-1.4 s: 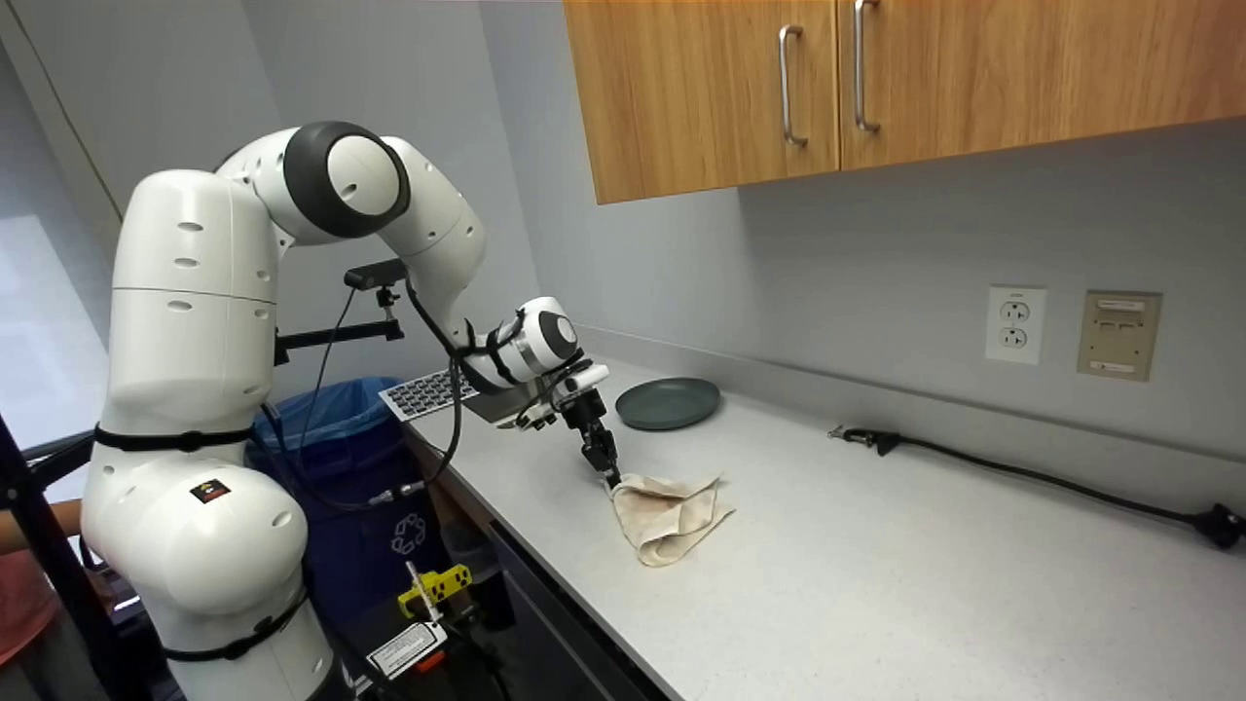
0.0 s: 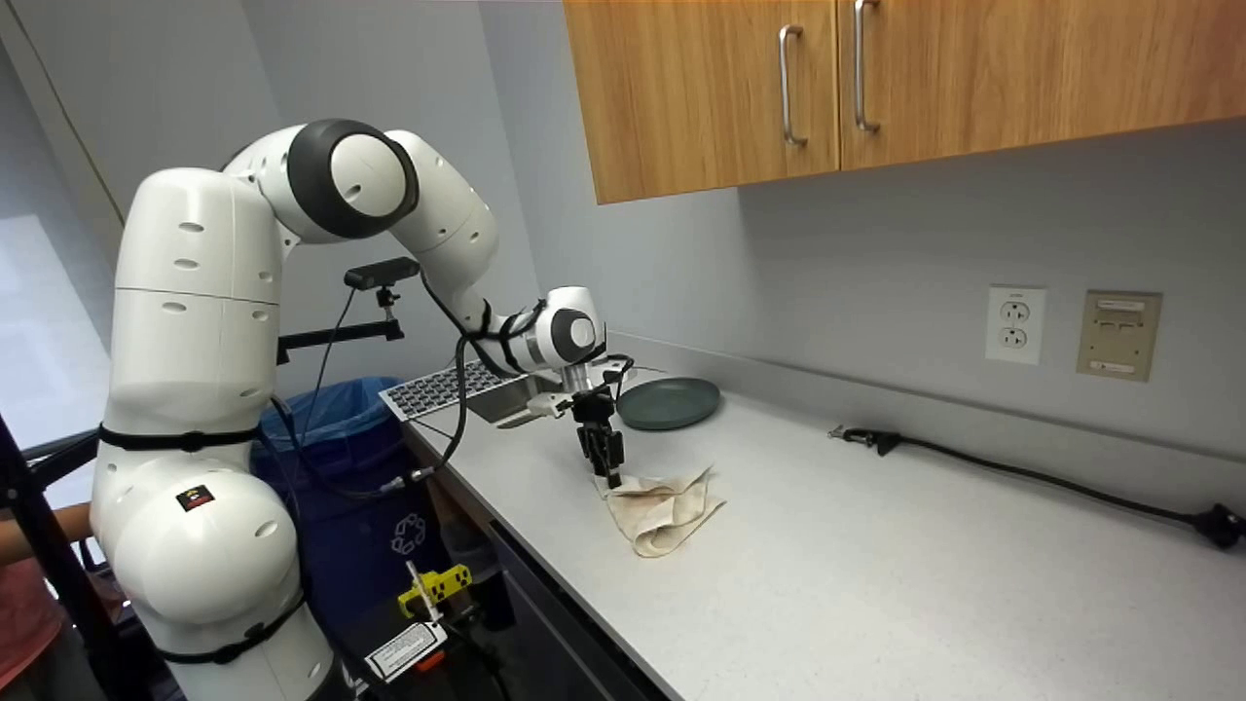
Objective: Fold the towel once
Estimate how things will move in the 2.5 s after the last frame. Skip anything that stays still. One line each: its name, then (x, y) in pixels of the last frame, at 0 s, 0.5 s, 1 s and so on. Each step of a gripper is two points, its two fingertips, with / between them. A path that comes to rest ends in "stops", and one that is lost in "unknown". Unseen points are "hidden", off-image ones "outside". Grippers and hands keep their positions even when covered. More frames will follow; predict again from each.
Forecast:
gripper: (615, 486)/(603, 481) (630, 474)/(608, 466) (645, 461)/(625, 452) (651, 452)/(636, 439) (642, 447)/(630, 430) (625, 438)/(611, 418)

